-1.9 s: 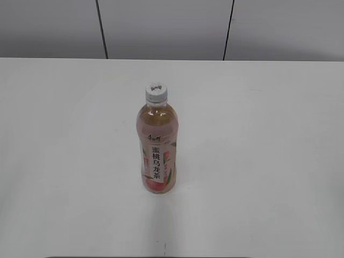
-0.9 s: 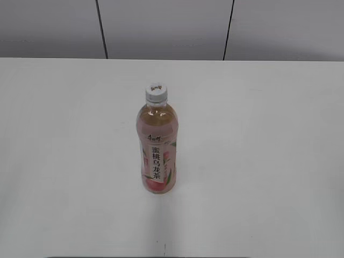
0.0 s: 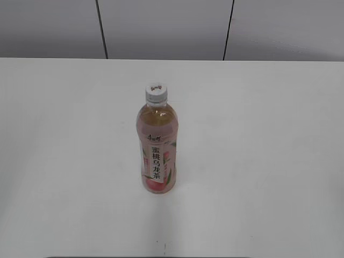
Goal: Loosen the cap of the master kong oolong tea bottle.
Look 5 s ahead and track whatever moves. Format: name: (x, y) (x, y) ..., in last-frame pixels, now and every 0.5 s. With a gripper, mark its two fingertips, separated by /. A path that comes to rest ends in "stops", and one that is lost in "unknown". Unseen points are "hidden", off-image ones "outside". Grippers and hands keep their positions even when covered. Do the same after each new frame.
robot's left gripper: outside outside outside (48, 75)/(66, 79) (79, 95)/(93, 105) (95, 114)/(108, 135) (113, 126)/(123, 150) (136, 123)/(148, 146) (153, 111)/(167, 134) (162, 120)/(176, 142) (172, 112)/(186, 133)

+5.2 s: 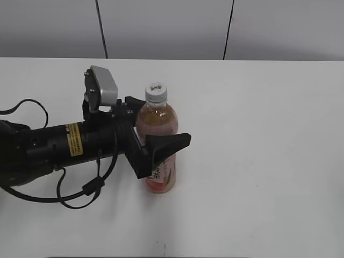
robot's right gripper: outside outside outside outside outside (338, 12)/outside (229, 31)/(254, 30) (163, 69)/(191, 65) (140, 69)/(167, 65) (144, 72)/(170, 68) (136, 78)/(162, 69)

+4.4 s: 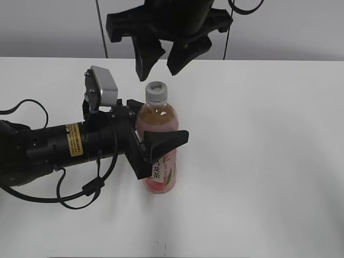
robot's right gripper: (143, 73)/(169, 68) (137, 77)/(163, 68) (142, 91)/(166, 81) (142, 98)/(165, 88) (146, 99)/(159, 89) (153, 103)/(151, 87) (158, 102)/(146, 88) (161, 98)/(141, 92) (165, 109)/(137, 79) (148, 99)/(157, 66) (135, 85)/(168, 72)

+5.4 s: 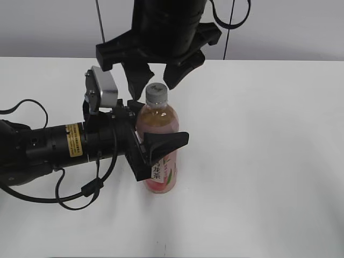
white bottle cap: (156, 92) hidden hidden hidden hidden hidden hidden hidden hidden hidden (279, 173)
robot's right gripper: (136, 91)/(165, 82) (145, 99)/(161, 92) (150, 103)/(157, 89) (159, 104)/(149, 89) (164, 99)/(145, 91) (166, 95)/(145, 92) (167, 81)/(147, 81) (231, 60)/(225, 46) (281, 134)/(290, 127) (279, 163)/(290, 157) (275, 175)/(292, 166)

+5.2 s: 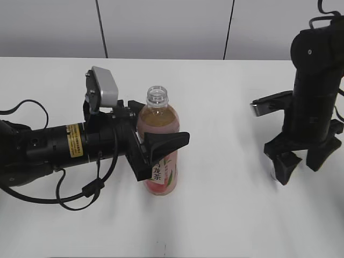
robot's left gripper: (176, 116)/(186, 134) (176, 116)/(186, 134) (173, 104)/(188, 125) (167, 68)/(184, 90) (125, 36)/(149, 60) (37, 49)/(69, 45) outside outside stops
robot's right gripper: (280, 181)/(305, 169) (335, 96)/outside outside outside stops

